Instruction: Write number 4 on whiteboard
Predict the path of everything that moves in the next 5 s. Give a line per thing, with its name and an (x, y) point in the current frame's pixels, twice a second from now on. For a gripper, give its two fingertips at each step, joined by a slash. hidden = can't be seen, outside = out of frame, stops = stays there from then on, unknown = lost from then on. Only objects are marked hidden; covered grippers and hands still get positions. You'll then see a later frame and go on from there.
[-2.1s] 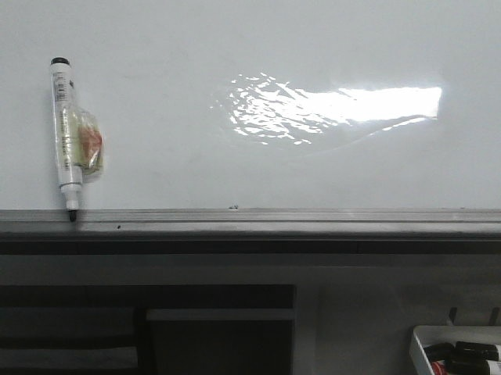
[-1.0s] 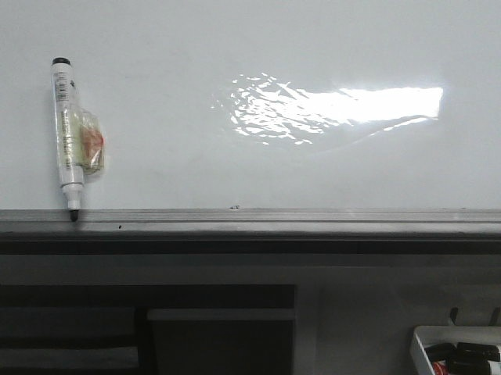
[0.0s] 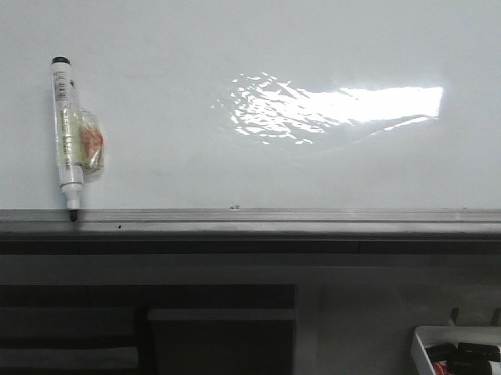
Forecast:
white marker with taped red magnet: (71, 138) (71, 138) (71, 138) (73, 138) (77, 137) (81, 136) (128, 103) (168, 74) (168, 72) (167, 73) (178, 66)
left gripper: outside outside outside (43, 93)/(14, 85) (65, 132)/(38, 122) (87, 172)/(62, 158) (129, 158)/(102, 137) (160, 136)/(131, 106) (158, 130)/(129, 96) (158, 130)/(129, 96) (153, 128)/(120, 92)
right gripper: outside outside outside outside outside outside outside (335, 57)/(394, 56) (174, 31)/(241, 34) (174, 41)/(214, 43) (184, 33)/(218, 35)

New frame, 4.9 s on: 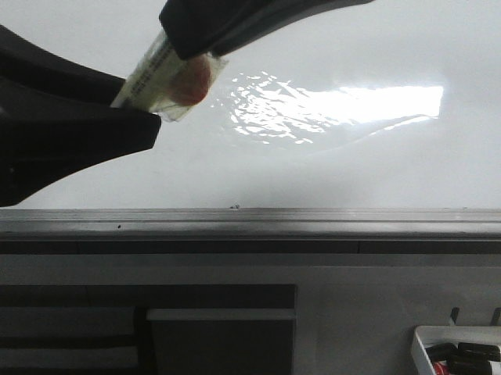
white marker with taped red magnet: (166, 73) (227, 39) (249, 55) (260, 82) (263, 106) (259, 128) (225, 133) (175, 117) (173, 107) (105, 100) (71, 110)
left gripper: (157, 131)/(128, 97) (134, 116)/(88, 72) (127, 109)/(78, 63) (125, 104)/(75, 57) (124, 102)/(74, 55) (124, 103)/(75, 56) (143, 133)/(96, 79) (170, 174)/(131, 121) (167, 168)/(136, 139) (111, 151)/(79, 75) (85, 157)/(63, 70)
right gripper: (171, 39)/(207, 41) (236, 9)/(263, 13) (257, 27)/(282, 31) (268, 57)/(292, 60) (269, 82)/(293, 84) (264, 103)/(289, 105) (230, 103)/(259, 105) (175, 78)/(221, 82) (152, 63)/(227, 73) (171, 12)/(249, 22) (169, 0)/(253, 12)

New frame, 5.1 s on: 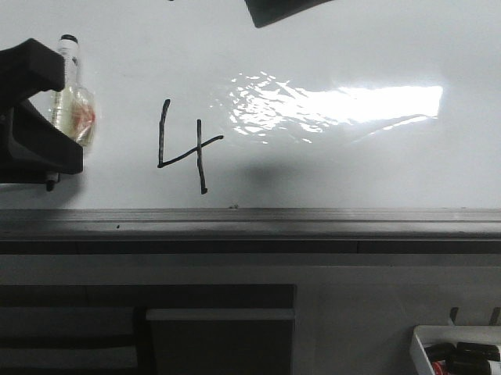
left gripper: (81, 159)/(63, 73) (94, 148)/(67, 67) outside outside outside outside outside outside outside outside outside

